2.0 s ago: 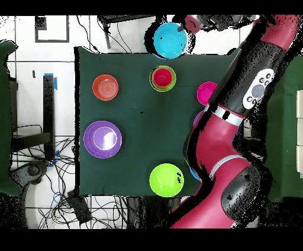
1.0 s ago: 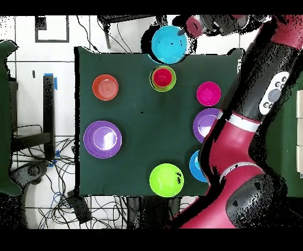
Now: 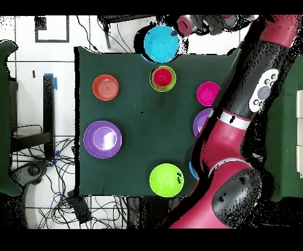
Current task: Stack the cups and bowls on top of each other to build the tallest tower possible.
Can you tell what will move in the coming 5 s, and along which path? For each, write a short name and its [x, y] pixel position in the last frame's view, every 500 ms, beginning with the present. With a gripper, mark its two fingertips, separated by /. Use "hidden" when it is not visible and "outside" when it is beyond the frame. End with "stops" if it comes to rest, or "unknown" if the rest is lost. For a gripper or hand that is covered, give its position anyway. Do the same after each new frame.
light blue bowl: [161, 44] [162, 44] [167, 44] [171, 45] [171, 45] [170, 44] [168, 43] [165, 41] stops
gripper: [174, 32]/[174, 32] [173, 32]/[173, 32] [179, 33]/[179, 33] [184, 34]/[184, 34] [184, 35]/[184, 35] [182, 34]/[182, 34] [179, 34]/[179, 34] stops

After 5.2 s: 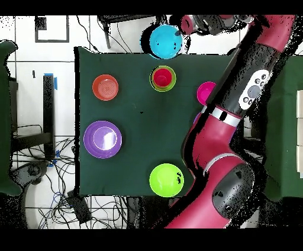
light blue bowl: [166, 42] [164, 44] [164, 47] [165, 48] [165, 48] [165, 48] [167, 48] [171, 49] [174, 50] [174, 54] [172, 57]
gripper: [179, 32]/[179, 32] [178, 35]/[178, 35] [177, 38]/[177, 38] [177, 39]/[177, 39] [177, 39]/[177, 39] [178, 39]/[178, 39] [180, 39]/[180, 39] [184, 40]/[184, 40] [187, 42]/[187, 42] [186, 44]/[186, 44] [182, 47]/[182, 47]

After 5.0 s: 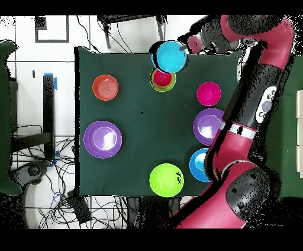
light blue bowl: [171, 57] [169, 60] [165, 62] [165, 61] [168, 59] [171, 62] [170, 62] [168, 64] [169, 68] [171, 73] [169, 76]
gripper: [183, 47]/[183, 47] [180, 50]/[180, 50] [174, 53]/[174, 53] [176, 50]/[176, 50] [178, 50]/[178, 50] [182, 52]/[182, 52] [181, 52]/[181, 52] [178, 54]/[178, 54] [179, 60]/[179, 60] [181, 64]/[181, 64] [179, 68]/[179, 68]

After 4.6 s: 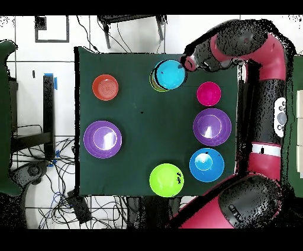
light blue bowl: [171, 74] [169, 76] [167, 78] [168, 79] [168, 81] [167, 81] [164, 80] [160, 77] [159, 75] [160, 74] [161, 73]
gripper: [181, 65]/[181, 65] [178, 69]/[178, 69] [177, 69]/[177, 69] [178, 71]/[178, 71] [178, 72]/[178, 72] [179, 73]/[179, 73] [174, 72]/[174, 72] [170, 68]/[170, 68] [168, 67]/[168, 67] [170, 65]/[170, 65] [172, 63]/[172, 63]

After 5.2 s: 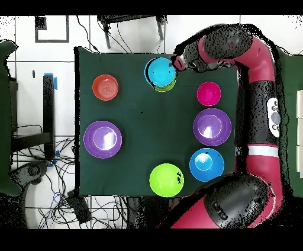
light blue bowl: [161, 72] [163, 76] stops
gripper: [172, 63]/[172, 63] [173, 66]/[173, 66] [175, 70]/[175, 70] [175, 71]/[175, 71] [173, 72]/[176, 70] [170, 73]/[178, 68] [171, 69]/[179, 65] [172, 57]/[180, 53] [173, 50]/[181, 44] [182, 34]/[191, 28] [185, 23]/[195, 18]

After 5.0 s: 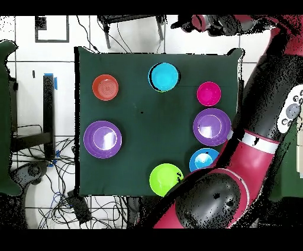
gripper: [185, 23]/[195, 18] [181, 20]/[192, 14] [165, 13]/[177, 10] [155, 4]/[168, 2] [153, 0]/outside outside outside outside [138, 1]/outside [131, 17]/[142, 15] [129, 38]/[140, 35]

